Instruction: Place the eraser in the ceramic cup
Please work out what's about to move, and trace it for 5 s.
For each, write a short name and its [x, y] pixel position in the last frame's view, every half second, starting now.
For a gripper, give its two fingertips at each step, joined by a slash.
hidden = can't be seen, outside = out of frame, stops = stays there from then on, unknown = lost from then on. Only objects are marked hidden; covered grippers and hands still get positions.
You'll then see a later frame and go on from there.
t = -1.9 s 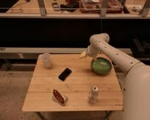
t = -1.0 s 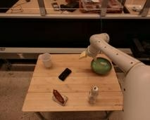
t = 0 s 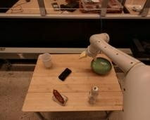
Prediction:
black eraser: [65, 74] [65, 74] [65, 74] [65, 74] [65, 74] [65, 74] [65, 74] [64, 73] [63, 68] [62, 65] [63, 64]
robot's right gripper: [93, 60]/[80, 59] [86, 60]/[72, 59] [78, 63]/[64, 60] [77, 66]/[63, 62] [74, 71]/[62, 65] [74, 74]/[62, 69] [71, 75]/[60, 70] [67, 71]/[64, 69] [65, 65]/[64, 65] [64, 62]/[64, 61] [65, 62]/[64, 61]

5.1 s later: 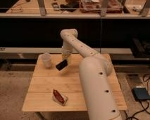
black eraser: [63, 64] [65, 59] [64, 56] [62, 56] [62, 56] [61, 54] [57, 53] [56, 53] [53, 53] [53, 53] [52, 53]
robot's right gripper: [65, 62]/[65, 61] [68, 58]/[68, 57] [68, 53]/[68, 52] [66, 55]/[66, 54] [65, 54]/[65, 54] [65, 53]/[65, 52] [61, 52]/[61, 51] [59, 52]/[59, 51] [57, 52]/[57, 51] [57, 52]/[57, 51] [56, 51]/[56, 50]

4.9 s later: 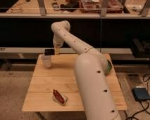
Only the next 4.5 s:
black eraser: [52, 52] [51, 57] [51, 56] [51, 56] [50, 55] [49, 54] [48, 53] [48, 53] [47, 57] [46, 61]
robot's right gripper: [56, 51]/[56, 50] [55, 55]/[55, 55] [55, 55]/[55, 54] [54, 54]/[54, 54] [54, 54]/[54, 53] [52, 52]/[52, 51] [52, 55]/[51, 49] [53, 58]/[51, 47] stops

